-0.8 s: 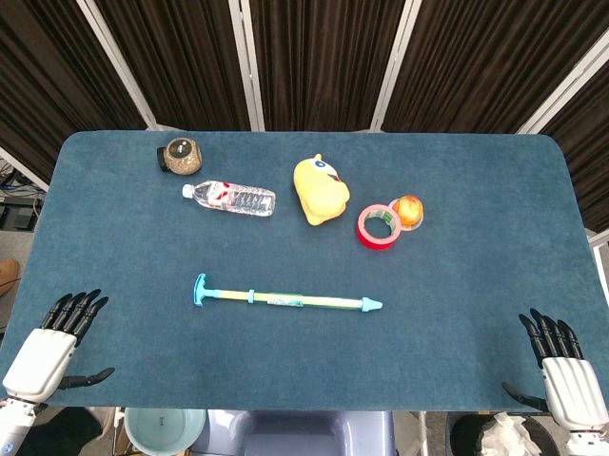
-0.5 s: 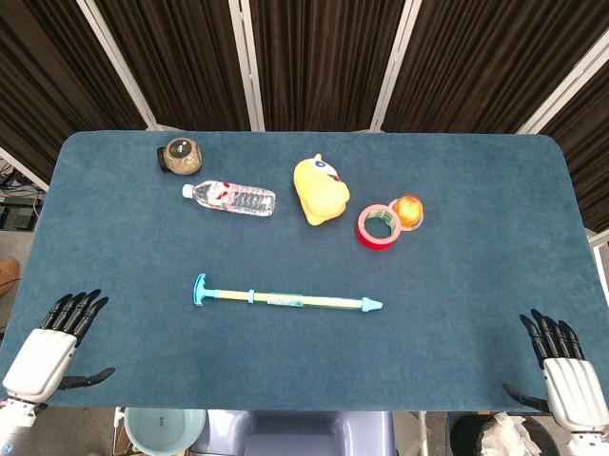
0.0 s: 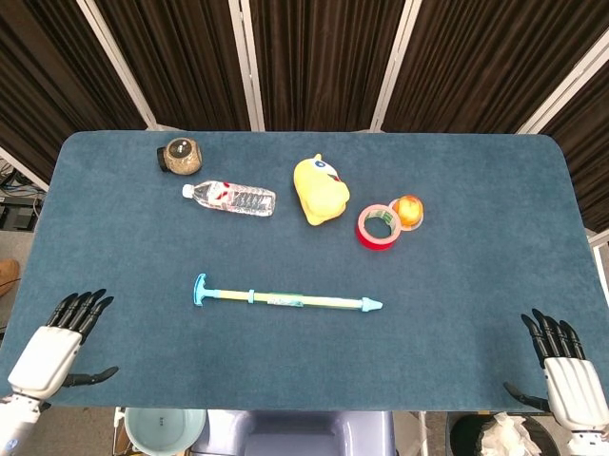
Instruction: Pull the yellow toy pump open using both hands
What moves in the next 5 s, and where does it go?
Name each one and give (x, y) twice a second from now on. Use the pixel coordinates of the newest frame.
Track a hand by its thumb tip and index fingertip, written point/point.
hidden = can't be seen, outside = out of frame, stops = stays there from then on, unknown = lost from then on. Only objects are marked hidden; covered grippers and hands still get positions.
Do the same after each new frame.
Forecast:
yellow and blue toy pump: (287, 299) (287, 299) (287, 299) (287, 299) (287, 299) (288, 288) (294, 281) (307, 296) (323, 312) (332, 317) (333, 317)
left robot hand: (118, 368)/(113, 297) (162, 319)/(160, 285) (200, 310)/(196, 284) (226, 304)/(221, 284) (228, 303)/(225, 286) (231, 303)/(227, 289) (240, 307)/(239, 291) (255, 320)/(257, 304) (269, 333)/(272, 316) (275, 336)/(278, 320) (277, 335)/(280, 319)
right robot hand: (504, 383)/(521, 314) (502, 385)/(520, 315) (504, 384)/(521, 315) (504, 383)/(521, 314) (503, 382)/(521, 314) (502, 382)/(521, 313) (501, 382)/(519, 313) (497, 381)/(515, 312) (493, 378)/(509, 310) (467, 361)/(475, 316) (430, 339)/(435, 314)

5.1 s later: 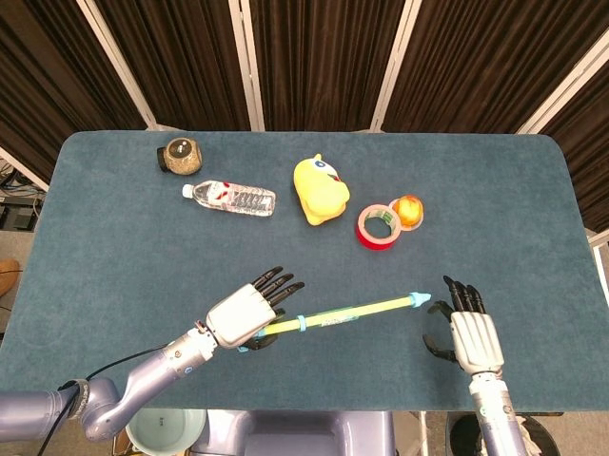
yellow and blue toy pump: (333, 317) (335, 320) (338, 321) (339, 323) (339, 322) (341, 316) (356, 308) (369, 296) (374, 295) (376, 295) (370, 296)
left robot hand: (277, 335)/(280, 319) (278, 338)/(281, 321) (280, 339)/(283, 322) (281, 338)/(284, 321) (281, 337)/(284, 320) (278, 336)/(280, 319) (262, 336)/(264, 318) (236, 326)/(234, 310) (230, 322)/(227, 307) (230, 322)/(227, 308) (223, 342)/(252, 286)
right robot hand: (423, 335)/(428, 312) (407, 329)/(412, 300) (399, 327)/(403, 299) (399, 325)/(403, 304) (399, 321)/(403, 303) (416, 311)/(422, 291) (457, 295)/(463, 276) (493, 286)/(502, 267) (503, 285)/(513, 266) (505, 285)/(516, 267) (509, 301)/(538, 248)

